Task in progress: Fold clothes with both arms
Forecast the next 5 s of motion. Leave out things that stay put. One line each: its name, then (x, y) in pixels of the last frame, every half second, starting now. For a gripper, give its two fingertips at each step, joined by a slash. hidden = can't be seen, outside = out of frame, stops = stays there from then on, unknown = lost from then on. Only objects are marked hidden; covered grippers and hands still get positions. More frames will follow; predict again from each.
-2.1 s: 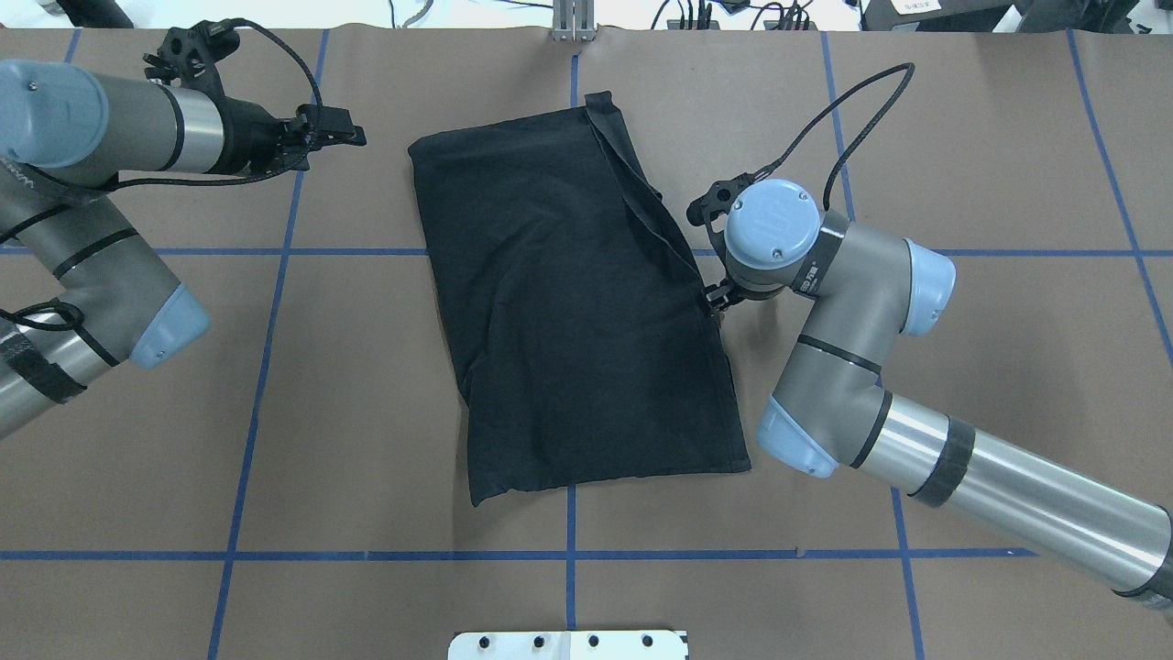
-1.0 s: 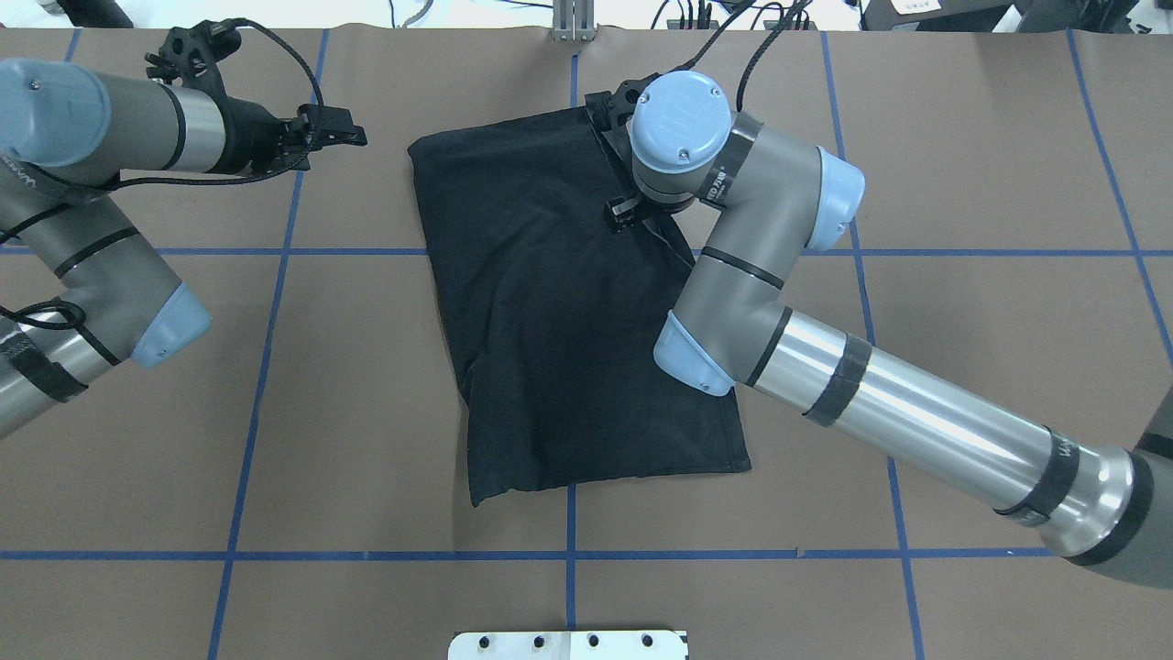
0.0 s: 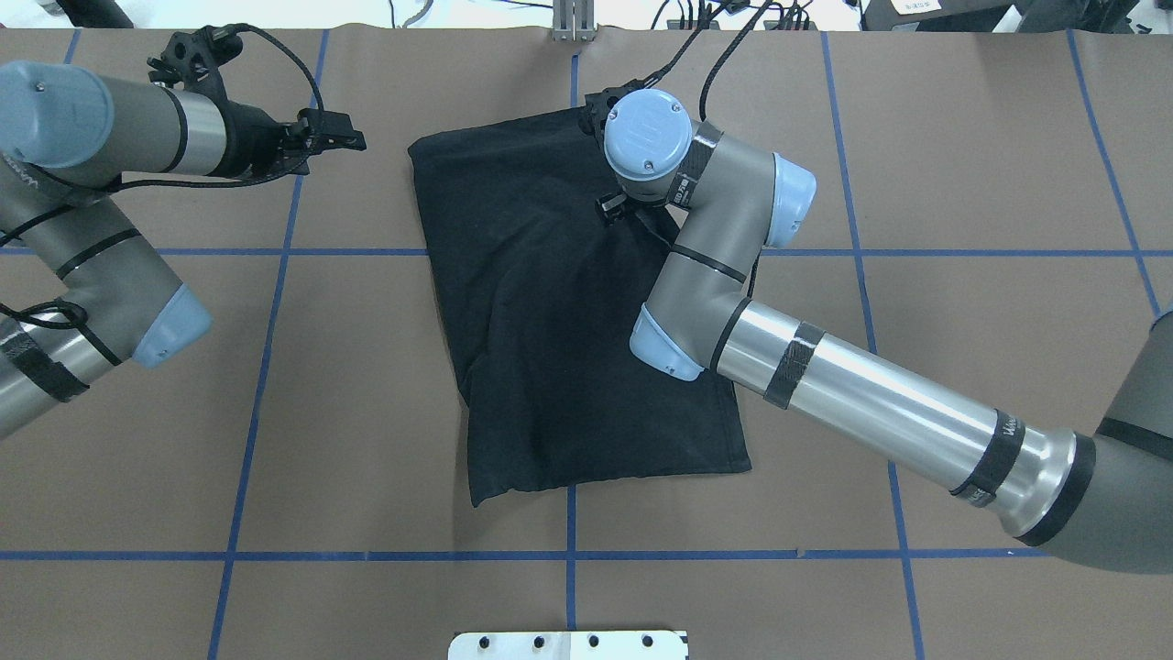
robot's left gripper: (309, 165)/(361, 142) (310, 167)/(363, 145) (314, 164)/(366, 142) (317, 161)/(370, 139) (322, 158)/(375, 135) (330, 153)/(383, 131) (341, 192)/(392, 162) (374, 292)/(423, 251) (445, 418)/(492, 375) (455, 484)/(503, 444) (464, 497)/(506, 462)
robot's right gripper: (626, 212)/(680, 180) (629, 217)/(682, 186) (643, 221)/(696, 190) (676, 204)/(730, 174) (725, 178)/(780, 152) (691, 147)/(748, 125) (663, 157)/(724, 149) (672, 189)/(736, 202) (684, 218)/(748, 240) (679, 236)/(744, 261) (680, 241)/(745, 266)

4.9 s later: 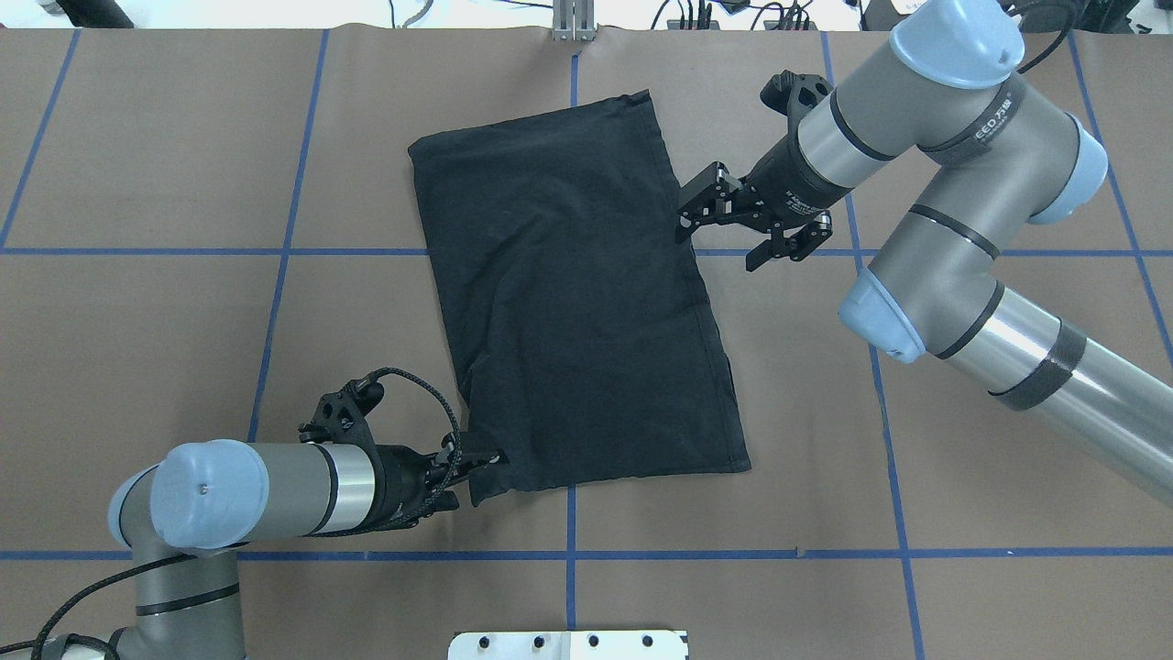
robot's left gripper: (461, 497)/(506, 460) (478, 490)/(502, 471) (487, 475)/(492, 471) (488, 467)/(489, 467) (489, 472)/(490, 471) stops
robot's right gripper: (680, 240)/(745, 265) (680, 242)/(745, 266) (679, 253)/(744, 278) (647, 310)/(713, 335) (654, 382)/(721, 405) (676, 409)/(745, 425) (684, 426)/(753, 436) (689, 444)/(757, 452) stops

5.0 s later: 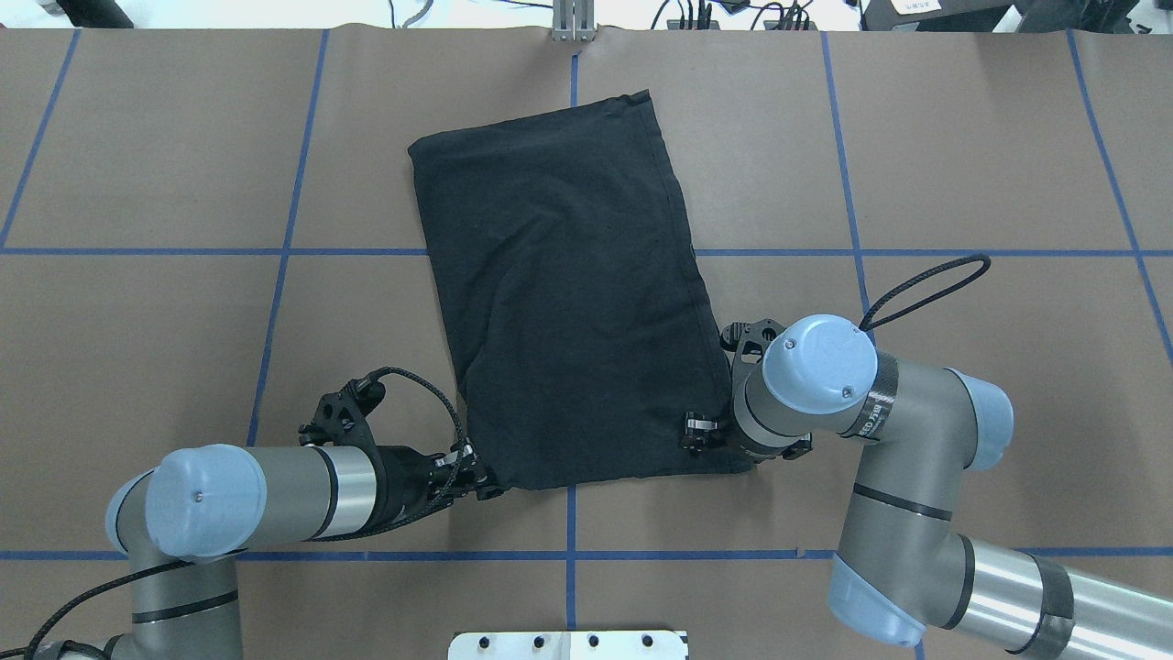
black garment: (574, 295) (574, 295) (573, 295) (571, 297) (569, 322) (570, 372) (568, 410) (565, 366) (568, 337) (564, 318) (556, 305)
robot's left gripper: (493, 476)/(494, 475) (493, 476)/(494, 475) (494, 476)/(495, 475) (492, 475)/(493, 474) (466, 491)/(467, 490) (460, 558)/(461, 557) (464, 605)/(465, 604) (436, 505)/(437, 505) (444, 337)/(445, 337) (436, 246)/(437, 245) (432, 221)/(433, 220)
robot's right gripper: (696, 448)/(756, 455) (705, 450)/(744, 455) (716, 451)/(730, 453) (714, 450)/(716, 450) (714, 485)/(715, 485) (712, 570)/(713, 570) (706, 594)/(708, 595) (721, 463)/(723, 464) (710, 319)/(711, 320) (686, 247)/(688, 247) (685, 221)/(686, 221)

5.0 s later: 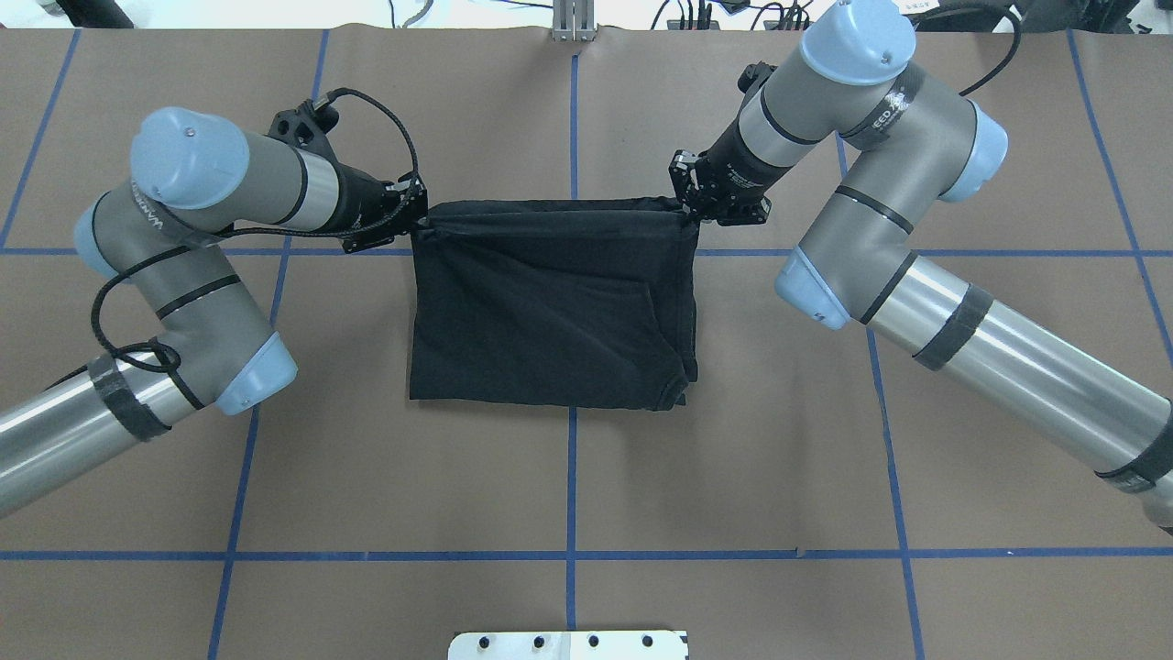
black garment: (555, 304) (547, 281) (537, 268) stops
robot's left gripper: (432, 220)/(433, 219) (434, 197)/(435, 196) (426, 162)/(433, 156) (380, 144)/(424, 99) (364, 129)/(410, 85) (360, 128)/(407, 87) (353, 134)/(400, 93) stops
robot's right gripper: (685, 221)/(686, 221) (678, 210)/(679, 210) (669, 198)/(693, 211) (658, 180)/(714, 213) (609, 200)/(669, 222) (586, 242)/(644, 237) (593, 262)/(640, 250) (606, 257)/(627, 251) (609, 250)/(628, 244) (608, 263)/(626, 258) (619, 263)/(619, 262)

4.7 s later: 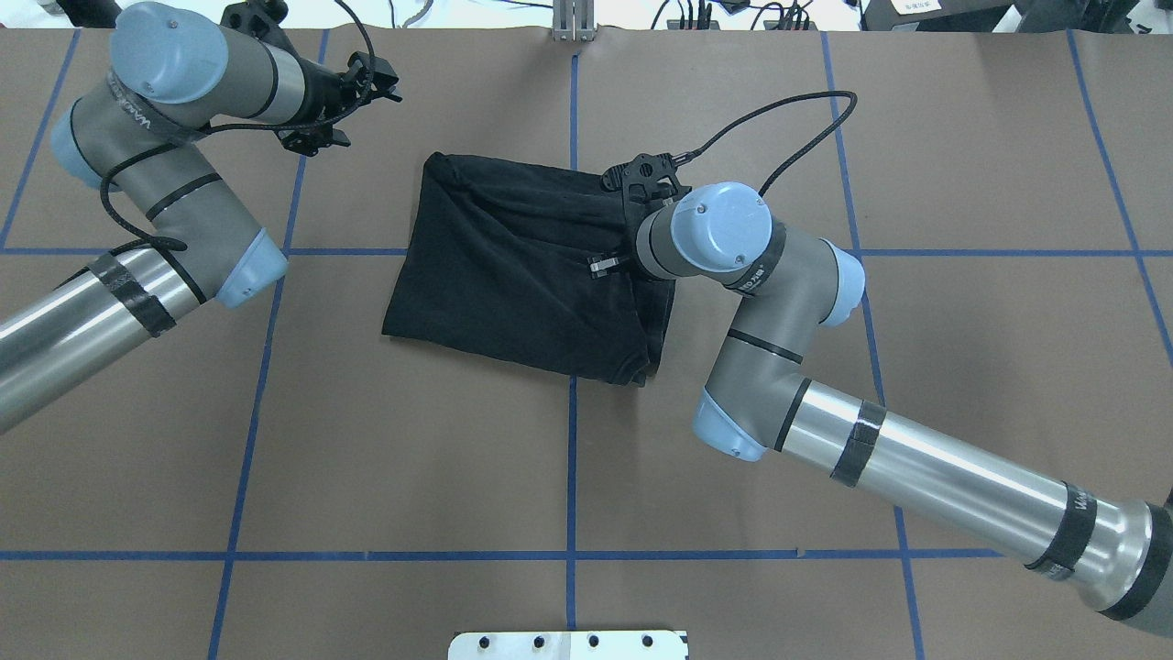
robot's left gripper: (348, 137)/(395, 97) (348, 137)/(396, 97) (349, 137)/(397, 96) (350, 137)/(398, 96) (339, 124)/(390, 87) (210, 80)/(269, 60) (53, 45)/(122, 54) outside/(14, 96) outside outside outside
robot's right gripper: (612, 265)/(624, 261) (620, 254)/(620, 254) (634, 218)/(634, 218) (633, 218)/(650, 214) (653, 186)/(713, 178) (755, 118)/(821, 118) (957, 103)/(1032, 90) (1171, 150)/outside outside outside outside

